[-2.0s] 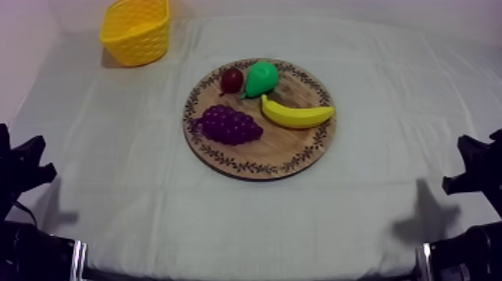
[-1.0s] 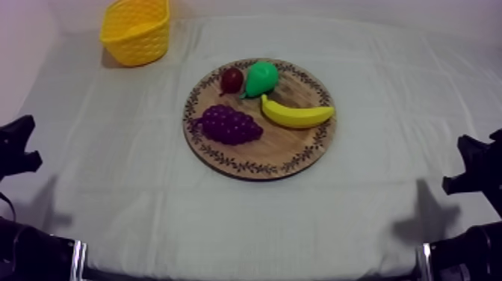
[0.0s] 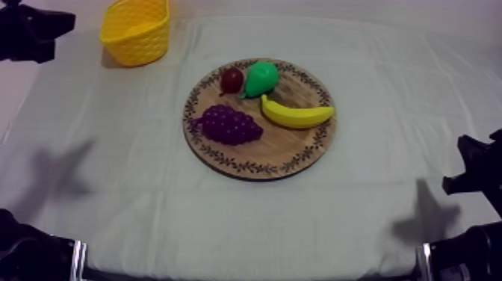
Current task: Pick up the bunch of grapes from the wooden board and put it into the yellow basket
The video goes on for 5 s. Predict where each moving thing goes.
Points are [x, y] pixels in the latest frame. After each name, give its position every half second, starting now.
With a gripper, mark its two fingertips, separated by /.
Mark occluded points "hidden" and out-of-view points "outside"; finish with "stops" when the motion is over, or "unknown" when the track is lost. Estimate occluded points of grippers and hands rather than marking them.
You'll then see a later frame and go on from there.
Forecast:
robot's left gripper: [69, 33]/[69, 33] [115, 24]/[115, 24] [163, 18]/[163, 18] [206, 20]/[206, 20] [214, 30]/[214, 30] [213, 49]/[213, 49] [205, 41]/[209, 88] [201, 52]/[208, 108] [212, 78]/[220, 126] [213, 99]/[222, 140] [218, 105]/[228, 145]

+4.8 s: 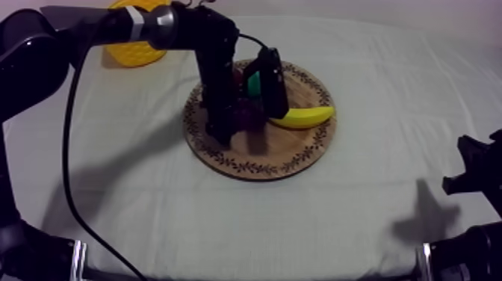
purple grape bunch: [235, 116] [233, 122] [233, 124] [222, 121] [188, 102] [137, 77] [104, 54] [105, 9] [112, 0] [123, 4] [131, 8]
robot's left gripper: [217, 104]/[226, 144] [223, 110]/[231, 147] [227, 115]/[233, 145] [216, 110]/[225, 142] [183, 100]/[197, 133] [121, 72]/[142, 96] [86, 62]/[112, 73] [93, 18]/[120, 21] outside outside [123, 25]/[145, 24]

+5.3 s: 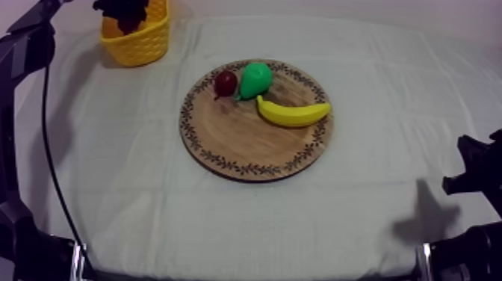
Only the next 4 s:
purple grape bunch: [132, 11] [141, 29] [140, 35] stops
robot's left gripper: [122, 22]/[145, 22] [117, 15]/[148, 15] [111, 13]/[135, 14] [87, 27]/[96, 28] [70, 70]/[70, 70] [78, 119]/[78, 119] [74, 154]/[74, 154] [58, 154]/[58, 154] [45, 141]/[45, 141]

